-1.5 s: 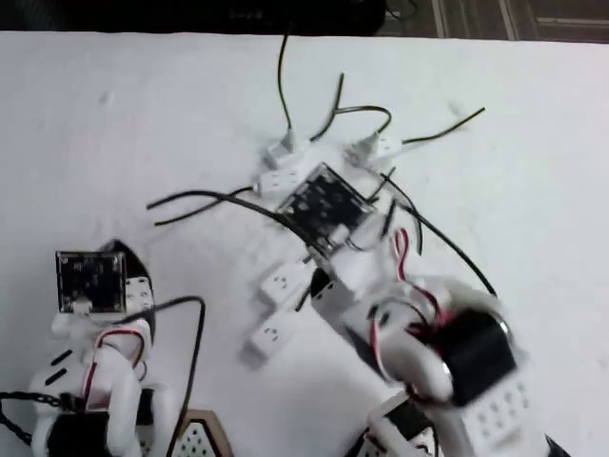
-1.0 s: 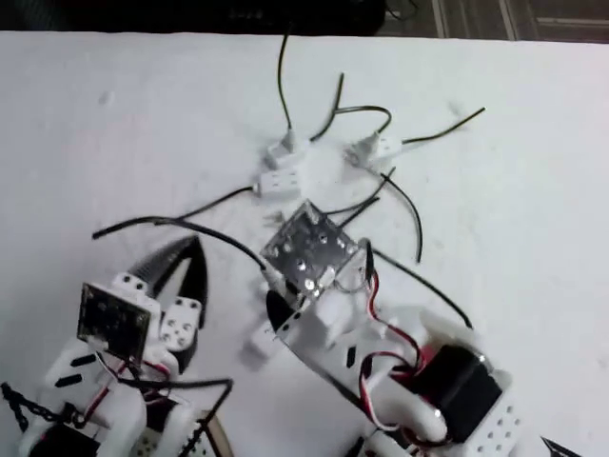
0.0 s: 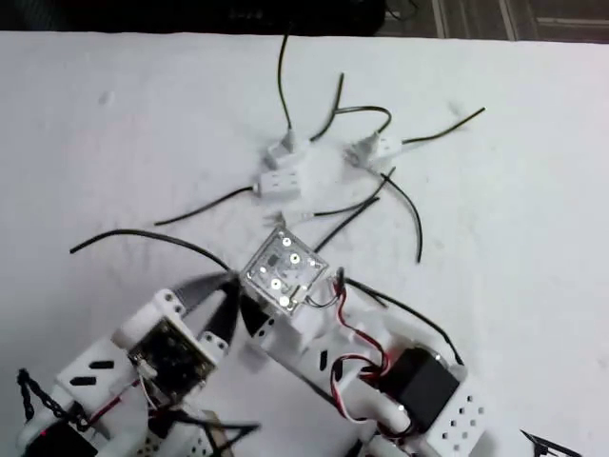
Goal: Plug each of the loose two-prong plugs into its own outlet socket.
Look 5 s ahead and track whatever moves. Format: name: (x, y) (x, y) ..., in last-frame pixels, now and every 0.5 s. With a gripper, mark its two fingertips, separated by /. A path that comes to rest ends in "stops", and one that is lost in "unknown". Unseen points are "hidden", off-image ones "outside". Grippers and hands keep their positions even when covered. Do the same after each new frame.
white two-prong plug with black cord: (246, 287) (246, 292) (246, 298) (253, 301) (284, 284) (328, 250) (347, 239) (362, 229) stops
white outlet socket with black cord: (278, 184) (278, 184) (278, 184) (278, 184) (278, 184) (278, 184) (278, 184) (278, 184) (278, 184) (288, 181) (291, 180)
left gripper: (232, 273)/(239, 278) (229, 268)/(236, 273) (226, 264)/(233, 268) (232, 268)/(239, 275) (225, 269)/(232, 275) (213, 248)/(220, 251) (233, 220)/(241, 226) (252, 194)/(260, 203) (265, 176)/(271, 191) (280, 171)/(279, 193) (288, 170)/(285, 197)
right gripper: (241, 296)/(256, 282) (240, 300)/(255, 286) (238, 304)/(254, 290) (241, 305)/(260, 293) (268, 282)/(290, 275) (313, 244)/(335, 242) (333, 233)/(355, 231) (349, 224)/(371, 223) stops

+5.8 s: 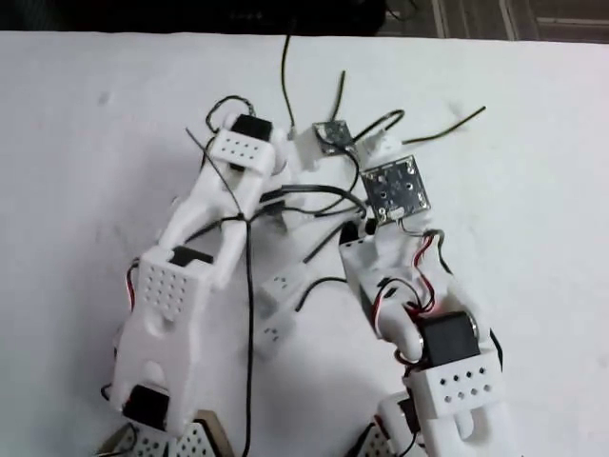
white two-prong plug with black cord: (362, 229) (362, 229) (362, 230) (360, 233) (351, 239) (342, 245) (304, 263) (270, 264) (254, 256) (247, 252) (248, 254)
white outlet socket with black cord: (290, 192) (250, 200) (220, 215) (233, 256) (234, 265) (234, 274) stops
left gripper: (288, 180)/(285, 209) (247, 188)/(247, 217) (216, 204)/(221, 232) (221, 242)/(230, 264) (187, 238)/(197, 253) (152, 235)/(163, 242) (103, 257)/(114, 257) (100, 281)/(111, 281) stops
right gripper: (349, 224)/(371, 223) (349, 224)/(371, 223) (349, 225)/(371, 224) (347, 227)/(368, 226) (339, 234)/(360, 233) (330, 242)/(351, 239) (294, 260)/(315, 255) (260, 262)/(281, 257) (244, 260)/(264, 253) (239, 257)/(257, 249) (239, 260)/(257, 249)

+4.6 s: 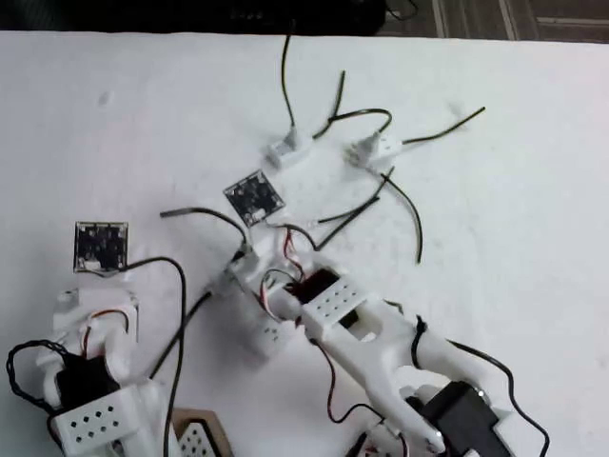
white two-prong plug with black cord: (245, 251) (248, 254) (237, 255) (245, 249) (269, 209) (267, 171) stops
white outlet socket with black cord: (233, 276) (234, 278) (231, 281) (236, 272) (256, 225) (253, 186) (260, 187) stops
white two-prong plug with black cord: (297, 228) (297, 228) (297, 228) (297, 228) (297, 228) (297, 228) (297, 228) (297, 228) (297, 227) (302, 223) (312, 174)
white socket with inserted plug: (378, 149) (378, 149) (378, 149) (378, 149) (378, 149) (378, 149) (378, 149) (378, 149) (378, 149) (377, 146) (368, 131)
right gripper: (238, 256)/(256, 248) (240, 261)/(258, 249) (231, 264)/(247, 249) (238, 257)/(255, 243) (260, 214)/(279, 204) (259, 176)/(280, 166) (267, 178)/(294, 165) (286, 212)/(324, 185) (289, 214)/(330, 186) (289, 210)/(337, 180) (292, 216)/(324, 196)

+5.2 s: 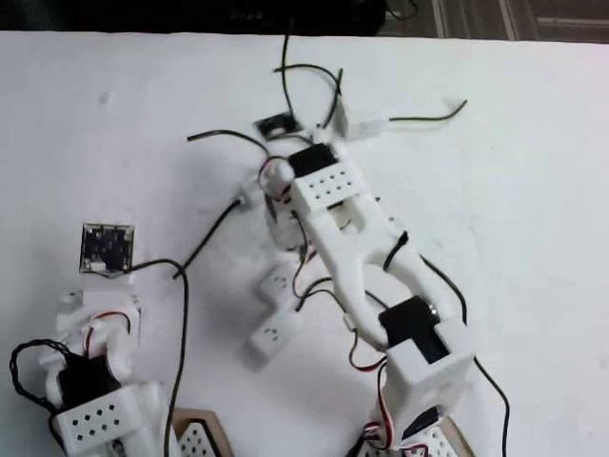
white two-prong plug with black cord: hidden (310, 233) (303, 266) (287, 308) (275, 329) (268, 320) (295, 293) (352, 266) (398, 249) (414, 244) (417, 244)
left gripper: (105, 285)/(116, 285) (106, 283)/(117, 283) (112, 267)/(123, 268) (177, 257)/(186, 260) (236, 270)/(244, 276) (240, 273)/(247, 278) (215, 259)/(221, 263) (196, 256)/(203, 259) (232, 268)/(240, 275) (272, 276)/(282, 295) (281, 269)/(295, 294)
right gripper: (293, 221)/(313, 208) (297, 234)/(318, 223) (294, 280)/(315, 267) (280, 322)/(298, 308) (262, 338)/(282, 325) (251, 332)/(273, 316) (278, 299)/(300, 290) (337, 259)/(359, 260) (386, 239)/(406, 243) (402, 234)/(422, 239) (404, 233)/(424, 239)

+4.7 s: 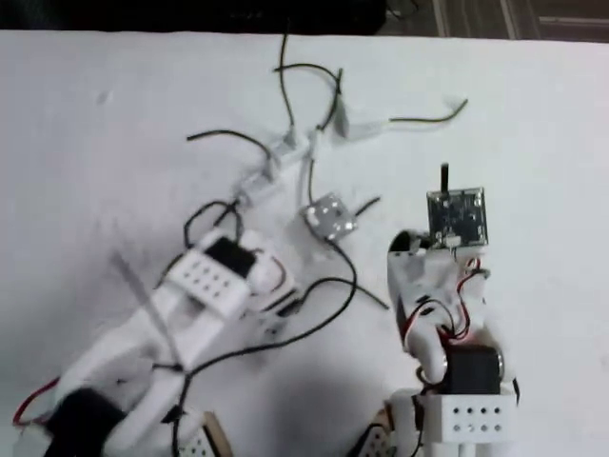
white outlet socket with black cord: (283, 284) (283, 273) (246, 233) (233, 220) (236, 220) (243, 223) (250, 227) (240, 212) (234, 203) (234, 203) (247, 205)
left gripper: (284, 280)/(295, 305) (279, 262)/(294, 286) (244, 221)/(257, 245) (227, 206)/(239, 229) (228, 205)/(239, 230) (237, 210)/(246, 239) (245, 214)/(253, 247) (231, 201)/(236, 234) (225, 193)/(228, 227) (228, 193)/(233, 229) (237, 191)/(237, 224)

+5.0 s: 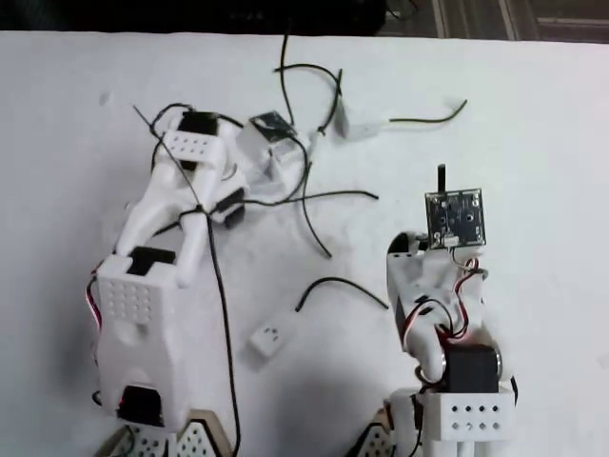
white two-prong plug with black cord: (273, 165) (273, 165) (273, 165) (273, 165) (271, 165) (263, 153) (260, 144) stops
white outlet socket with black cord: (259, 179) (259, 179) (259, 179) (259, 179) (257, 177) (251, 165) (248, 156) stops
white outlet socket with black cord: (247, 205) (265, 222) (264, 209) (263, 206) (263, 206) (254, 194) (248, 187) (248, 187) (254, 195) (271, 225) (271, 246)
left gripper: (237, 191)/(237, 224) (256, 208)/(253, 247) (260, 193)/(265, 234) (245, 172)/(246, 201) (256, 177)/(260, 209) (248, 163)/(253, 192) (247, 158)/(252, 186) (252, 167)/(257, 197) (254, 182)/(258, 212) (266, 210)/(265, 241) (265, 230)/(270, 264)

